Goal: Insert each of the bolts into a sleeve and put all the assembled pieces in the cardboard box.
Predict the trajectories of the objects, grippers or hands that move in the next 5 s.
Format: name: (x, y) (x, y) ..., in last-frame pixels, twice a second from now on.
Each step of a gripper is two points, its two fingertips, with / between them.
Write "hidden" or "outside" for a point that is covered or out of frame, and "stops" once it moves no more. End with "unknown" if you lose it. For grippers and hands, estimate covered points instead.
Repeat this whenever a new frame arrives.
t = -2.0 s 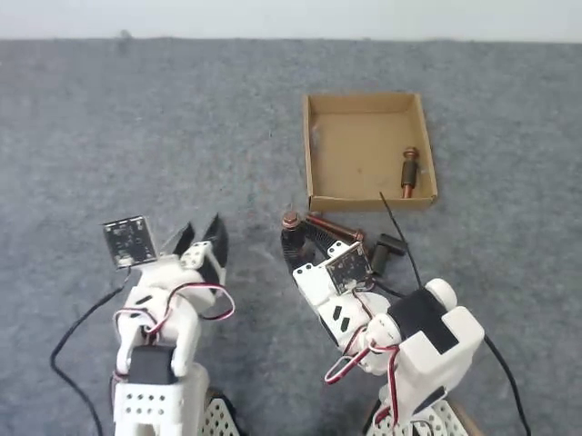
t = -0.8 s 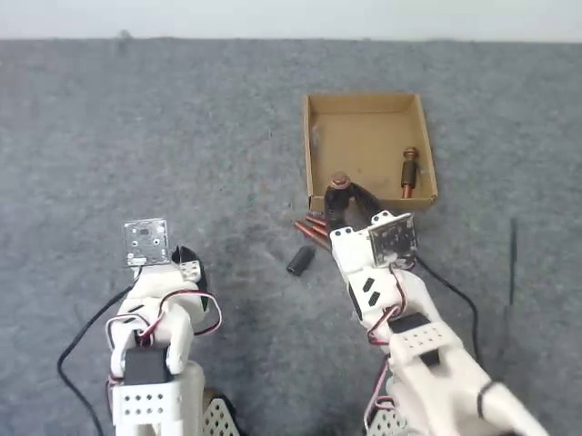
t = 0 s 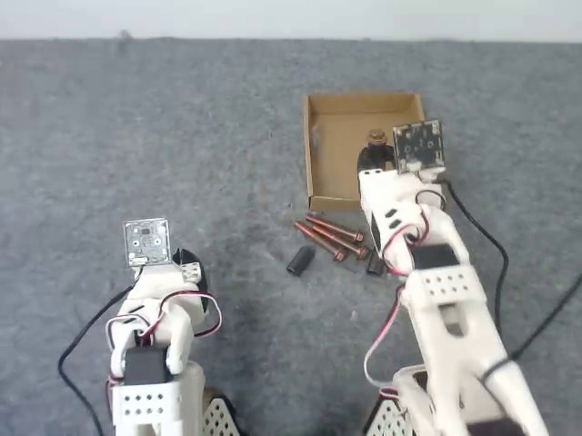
copper bolt: (377, 157) (385, 161) hidden hidden (387, 175) (387, 175) (387, 175) hidden (387, 175) stops
black sleeve: (377, 156) (385, 157) hidden hidden (387, 173) (387, 173) (387, 173) hidden hidden (387, 173) (387, 173)
right gripper: (367, 150)/(387, 148) (377, 156)/(393, 155) (378, 168)/(395, 166) (378, 171)/(398, 169) (386, 178)/(406, 176) (387, 232)/(409, 227) (392, 249)/(409, 235) (388, 252)/(404, 236) (385, 252)/(399, 237) (384, 252)/(396, 238) (384, 252)/(395, 239)

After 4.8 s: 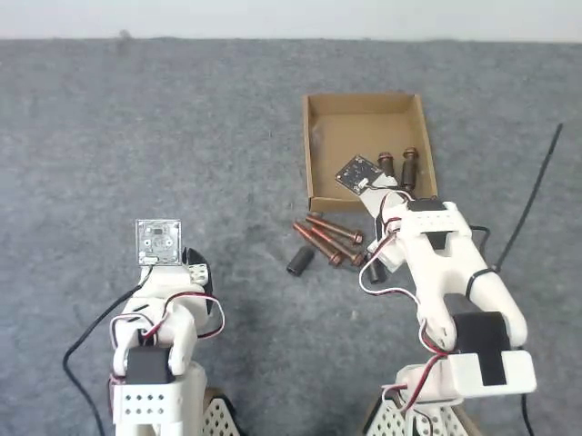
left gripper: (185, 249)/(189, 249) (185, 249)/(189, 249) (185, 249)/(189, 249) (182, 255)/(187, 255) (183, 250)/(188, 251) (206, 241)/(212, 243) (261, 252)/(264, 259) (299, 262)/(300, 275) (311, 246)/(312, 263) (317, 238)/(317, 255) (323, 234)/(324, 251)
right gripper: (384, 252)/(396, 239) (384, 252)/(395, 240) (401, 251)/(415, 245) (423, 256)/(439, 257) (431, 262)/(447, 264) (432, 264)/(448, 266) (434, 263)/(450, 265) stops

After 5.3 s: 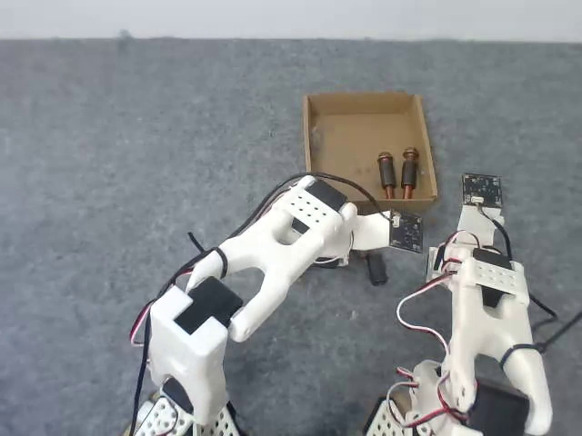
copper bolt: hidden hidden hidden hidden hidden hidden hidden (286, 235) (233, 220) (227, 219) (227, 219)
black sleeve: hidden (301, 261) (301, 261) hidden hidden hidden hidden (306, 291) stops
left gripper: (326, 238)/(327, 255) (325, 235)/(326, 253) (325, 237)/(326, 253) (324, 242)/(324, 255) (326, 241)/(327, 252) (337, 240)/(340, 249) (326, 234)/(331, 242) (288, 223)/(296, 228) (228, 208)/(237, 208) (220, 208)/(229, 206) (220, 208)/(229, 206)

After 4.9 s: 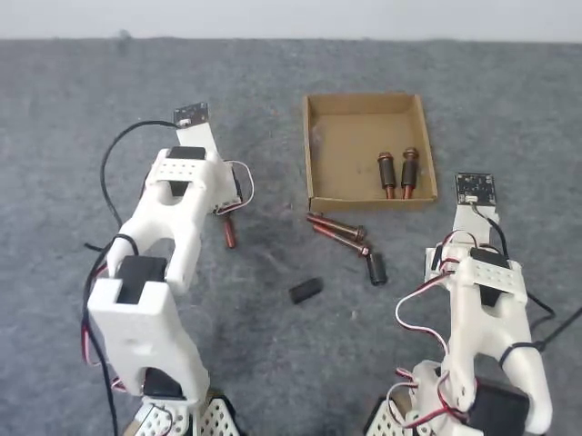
copper bolt: (226, 219) (228, 219) (226, 220) (223, 222) (208, 217) (198, 218) (199, 218) (202, 216) (202, 216) (203, 214) (206, 200)
black sleeve: hidden hidden hidden hidden hidden (418, 143) (370, 129) (354, 144) (344, 172) (336, 196) (338, 203)
left gripper: (219, 208)/(228, 206) (221, 208)/(230, 206) (220, 208)/(229, 207) (217, 209)/(226, 208) (202, 204)/(211, 202) (191, 204)/(200, 203) (192, 204)/(201, 202) (195, 203)/(204, 201) (195, 203)/(204, 201) (195, 200)/(204, 198) (199, 187)/(208, 185)
right gripper: (436, 263)/(451, 264) (436, 263)/(451, 264) (440, 255)/(455, 256) (446, 240)/(462, 241) (448, 202)/(465, 203) (408, 147)/(427, 144) (360, 130)/(380, 126) (344, 146)/(364, 141) (334, 174)/(354, 170) (326, 198)/(346, 194) (328, 205)/(348, 201)

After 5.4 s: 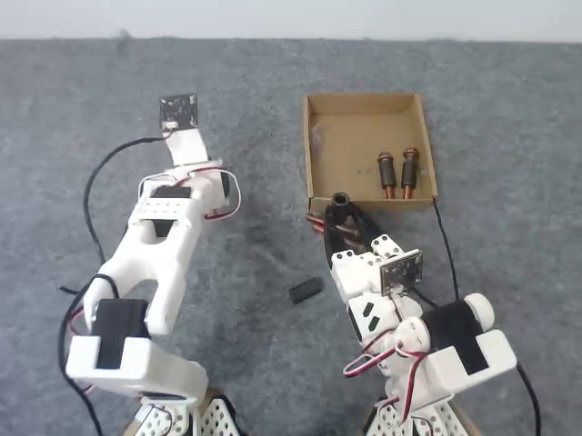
copper bolt: (208, 190) (240, 160) (279, 144) (309, 160) (326, 173) (324, 182) (322, 196) (321, 209) (332, 216) (339, 214) (340, 213)
black sleeve: (340, 208) (340, 208) (340, 208) (330, 214) (325, 218) (325, 218) (325, 217) (326, 217) (333, 215) (339, 213) (340, 213)
left gripper: (202, 176)/(211, 174) (235, 144)/(245, 143) (276, 127)/(286, 127) (305, 144)/(316, 145) (322, 158)/(333, 160) (319, 169)/(331, 171) (317, 183)/(329, 185) (316, 197)/(326, 200) (315, 199)/(347, 219) (301, 194)/(332, 220) (211, 192)/(248, 193)
right gripper: (330, 210)/(350, 206) (330, 210)/(350, 206) (330, 210)/(350, 206) (320, 217)/(340, 212) (315, 220)/(335, 216) (315, 220)/(335, 215) (316, 219)/(336, 214) (316, 218)/(336, 213) (323, 215)/(343, 210) (329, 212)/(349, 208) (330, 212)/(350, 208)

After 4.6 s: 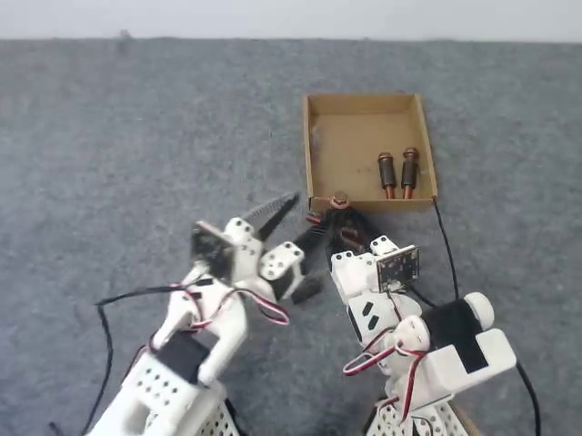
copper bolt: (409, 173) (409, 173) (409, 173) (409, 173) (409, 173) (409, 173) hidden (409, 173) (403, 173) (391, 174) (387, 173)
black sleeve: (409, 173) (409, 173) (409, 173) (409, 173) (409, 173) (409, 173) hidden (409, 173) (403, 174) (390, 172) (384, 168)
copper bolt: (387, 175) (387, 175) (387, 175) (387, 175) (387, 175) (387, 175) (387, 175) (387, 175) (383, 176) (376, 178) (375, 179)
black sleeve: (387, 173) (387, 173) (387, 173) (387, 173) (387, 173) (387, 173) (387, 173) (387, 173) (383, 174) (374, 176) (373, 176)
copper bolt: (340, 213) (340, 213) (357, 207) (380, 198) (392, 195) (405, 176) (409, 145) (404, 140) hidden hidden (414, 173)
black sleeve: (340, 213) (340, 213) (356, 206) (380, 197) (392, 193) (405, 175) (409, 144) hidden hidden hidden hidden
left gripper: (298, 193)/(329, 220) (189, 192)/(227, 186) (179, 250)/(199, 249) (172, 254)/(179, 254) stops
right gripper: (330, 212)/(350, 208) (330, 212)/(350, 208) (346, 205)/(366, 202) (369, 195)/(391, 194) (382, 191)/(403, 190) (395, 173)/(416, 171) (399, 144)/(419, 143) (396, 139)/(413, 137) (397, 159)/(414, 157) (398, 159)/(418, 156) (400, 153)/(422, 150)

